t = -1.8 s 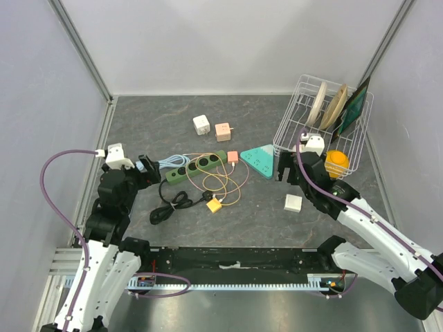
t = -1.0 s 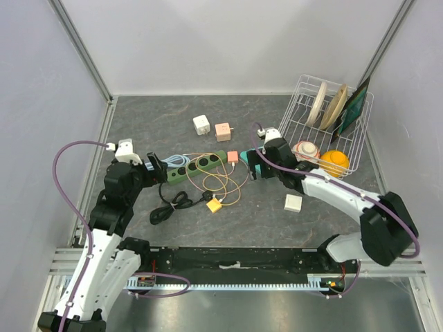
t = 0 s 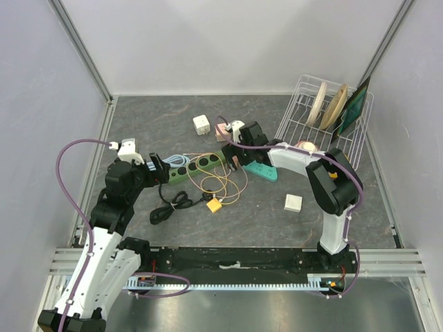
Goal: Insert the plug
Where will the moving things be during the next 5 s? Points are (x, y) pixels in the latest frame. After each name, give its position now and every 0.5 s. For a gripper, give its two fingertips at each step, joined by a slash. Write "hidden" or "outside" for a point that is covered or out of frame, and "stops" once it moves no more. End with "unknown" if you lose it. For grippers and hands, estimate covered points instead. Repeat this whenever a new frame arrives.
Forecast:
teal triangular power strip: (262, 167) (265, 170) (266, 172) (260, 182) (256, 189) stops
white cube plug adapter: (201, 124) (201, 124) (201, 124) (201, 124) (202, 125) (202, 126) (203, 126) hidden hidden (208, 138) (218, 159)
robot's left gripper: (146, 167)/(168, 164) (146, 166)/(168, 164) (147, 166)/(169, 164) (147, 166)/(169, 164) (160, 161)/(181, 158) (186, 126)/(206, 122) (192, 122)/(211, 119) (195, 131)/(207, 129) (193, 136)/(207, 136) (198, 141)/(212, 148) (210, 161)/(219, 176)
robot's right gripper: (228, 167)/(244, 156) (239, 176)/(258, 166) (259, 164)/(281, 162) (244, 175)/(264, 169) (242, 172)/(262, 163) (252, 164)/(275, 159) (254, 167)/(276, 162) (254, 166)/(276, 162) (252, 167)/(274, 162) (247, 159)/(267, 156) (239, 159)/(254, 157)

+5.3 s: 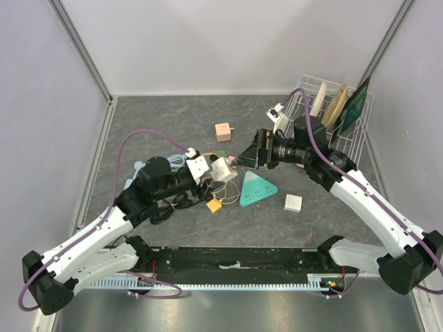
teal triangular power strip: (256, 189) (256, 189) (256, 189) (256, 189) (256, 189) (256, 189) (256, 189) (255, 189) (254, 188) (247, 187) (241, 187)
white cube plug adapter: (223, 169) (230, 172) (230, 168) (236, 168) (260, 173) hidden hidden hidden hidden hidden hidden
robot's left gripper: (216, 165)/(224, 181) (223, 167)/(230, 183) (225, 162)/(232, 179) (227, 165)/(235, 181) (211, 169)/(229, 182) (227, 177)/(244, 182) (235, 183)/(251, 187) (236, 190)/(250, 193) (238, 190)/(251, 193) (234, 190)/(247, 193) (226, 189)/(236, 190)
robot's right gripper: (233, 162)/(245, 161) (227, 164)/(239, 165) (226, 167)/(236, 169) (228, 171)/(236, 171) (253, 173)/(267, 170) (265, 190)/(280, 185) (267, 189)/(281, 184) (265, 188)/(278, 183) (264, 189)/(278, 184) (256, 186)/(270, 181) (248, 185)/(262, 179)

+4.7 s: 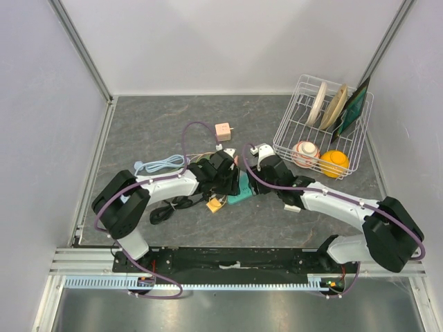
teal triangular power strip: (242, 187) (241, 186) (237, 185) (237, 185) (236, 185) (236, 185) (236, 185) (236, 185) (236, 185) (233, 183) (228, 180)
robot's left gripper: (228, 190)/(239, 192) (226, 189)/(236, 190) (224, 187)/(233, 188) (224, 188)/(233, 188) (223, 188)/(233, 189) (223, 188)/(232, 189) (223, 188)/(233, 189) (224, 189)/(233, 189) (224, 190)/(232, 189) (222, 188)/(228, 187) (215, 184)/(221, 182)
robot's right gripper: (249, 186)/(263, 180) (248, 185)/(262, 180) (244, 183)/(258, 179) (246, 188)/(260, 183) (242, 197)/(263, 189) (247, 190)/(268, 183) (246, 188)/(263, 182) (247, 188)/(261, 183) (244, 187)/(259, 182) (244, 186)/(258, 182) (236, 181)/(250, 176)

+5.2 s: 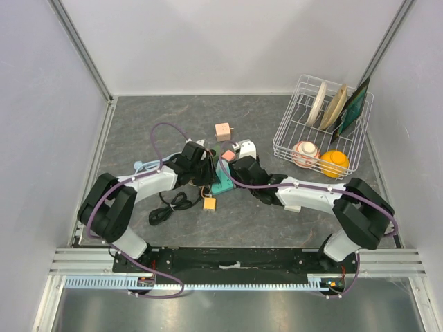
teal triangular power strip: (226, 178) (227, 179) (231, 183) (239, 185) stops
white cube plug adapter: hidden hidden (248, 180) (255, 181) stops
flat white square adapter: (293, 203) (293, 203) (293, 203) (293, 203) (293, 203) (293, 203) (291, 203) (275, 203) (244, 198) hidden hidden
robot's left gripper: (213, 183)/(220, 182) (213, 186)/(221, 184) (217, 188)/(227, 187) (228, 196)/(240, 195) (201, 181)/(220, 180) (186, 174)/(206, 173) (189, 176)/(210, 177) (200, 179)/(219, 179) (224, 183)/(240, 182) (229, 190)/(241, 190) (234, 189)/(239, 189)
robot's right gripper: (234, 179)/(248, 175) (234, 181)/(248, 176) (242, 180)/(264, 174) (284, 187)/(307, 191) (284, 191)/(307, 195) (283, 202)/(306, 208) (282, 206)/(300, 209) (270, 207)/(284, 206) (238, 205)/(251, 198) (234, 199)/(248, 193) (232, 198)/(246, 192)

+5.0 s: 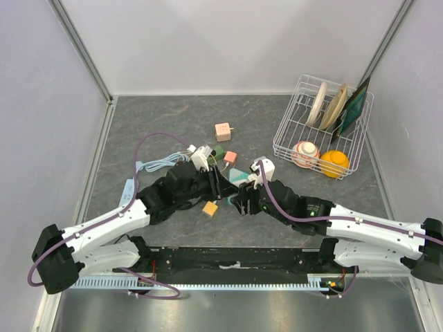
flat white square adapter: hidden (219, 181) (222, 181) (224, 181) (230, 187) (241, 188) (242, 196) hidden hidden hidden hidden
robot's left gripper: (233, 189)/(238, 189) (215, 182)/(218, 181) (219, 180)/(220, 181) (222, 181)/(222, 181) (216, 181)/(222, 182) (199, 183)/(214, 181) (195, 188)/(211, 186) stops
robot's right gripper: (231, 199)/(246, 192) (228, 185)/(242, 177) (226, 179)/(233, 174) (224, 177)/(227, 175) (229, 182)/(232, 179) (240, 187)/(246, 183) (237, 192)/(244, 187) (235, 193)/(242, 188) (234, 191)/(241, 186) stops

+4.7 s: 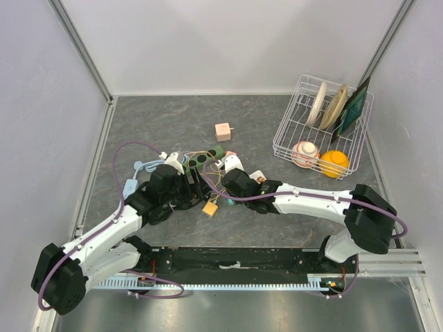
teal triangular power strip: (242, 185) (237, 181) (231, 176) (228, 174) (229, 174) (238, 174) (247, 175) (246, 175) (247, 175) (251, 178) (256, 181)
white cube plug adapter: (257, 181) (253, 176) (246, 171) (243, 169) (245, 169) (255, 169) (264, 168) hidden (263, 167) hidden hidden
flat white square adapter: hidden hidden hidden hidden hidden hidden hidden (245, 185) (247, 183) (252, 185) (257, 187)
robot's left gripper: (195, 190)/(211, 187) (195, 189)/(211, 186) (191, 191)/(207, 187) (189, 190)/(205, 186) (188, 190)/(204, 186) (186, 189)/(204, 184) (185, 182)/(205, 178) (172, 167)/(193, 163) (164, 157)/(187, 154) (173, 155)/(194, 154) (183, 153)/(197, 152)
robot's right gripper: (233, 192)/(240, 187) (230, 189)/(237, 185) (221, 185)/(228, 180) (222, 185)/(230, 180) (222, 184)/(229, 180) (232, 181)/(239, 177) (257, 202)/(273, 194) (241, 182)/(264, 173) (217, 181)/(236, 171) (235, 184)/(256, 177) (235, 182)/(255, 174)

